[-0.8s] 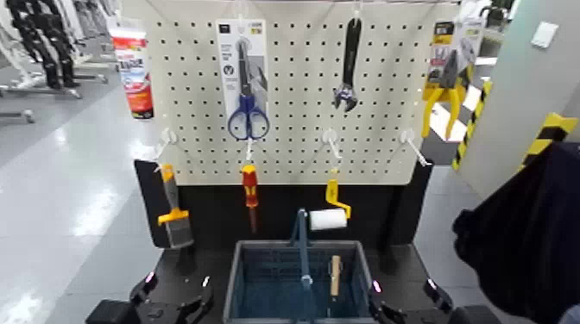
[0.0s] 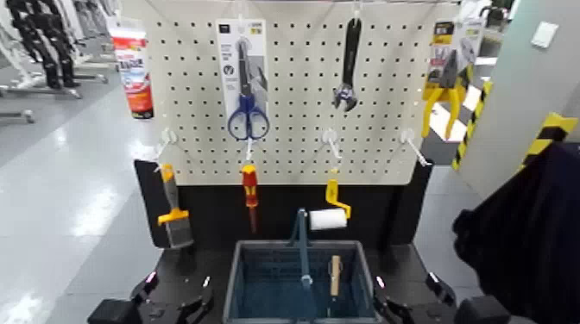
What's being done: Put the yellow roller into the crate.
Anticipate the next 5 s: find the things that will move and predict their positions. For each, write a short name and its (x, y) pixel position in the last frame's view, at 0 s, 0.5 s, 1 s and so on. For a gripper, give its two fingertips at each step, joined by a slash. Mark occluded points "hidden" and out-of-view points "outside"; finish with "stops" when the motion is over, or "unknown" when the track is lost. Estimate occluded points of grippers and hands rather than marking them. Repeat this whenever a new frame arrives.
robot's left gripper: (157, 279)/(210, 283) (157, 278)/(211, 282) (159, 278)/(211, 282) (159, 276)/(212, 280) (161, 274)/(214, 278) stops
robot's right gripper: (377, 286)/(429, 280) (382, 264)/(427, 250) (371, 243)/(409, 224) (358, 226)/(390, 203) (341, 214)/(369, 189) (330, 208)/(355, 183) (324, 203)/(336, 191) (328, 196)/(329, 195) stops

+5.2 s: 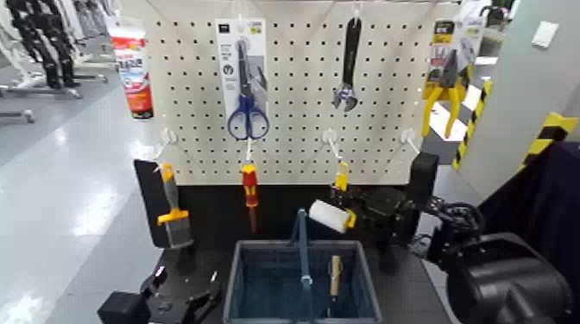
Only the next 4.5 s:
yellow paint roller: (335, 203) (343, 205) (354, 229) (338, 256) (319, 272) (301, 302) (277, 305) (258, 308) stops
robot's right gripper: (334, 192)/(334, 191) (343, 193)/(343, 193) (351, 217)/(352, 217) (336, 245)/(336, 244) (317, 255)/(317, 254) (311, 262)/(322, 251) (320, 266)/(345, 241) (348, 258)/(383, 235) (371, 267)/(418, 255) (387, 282)/(443, 277)

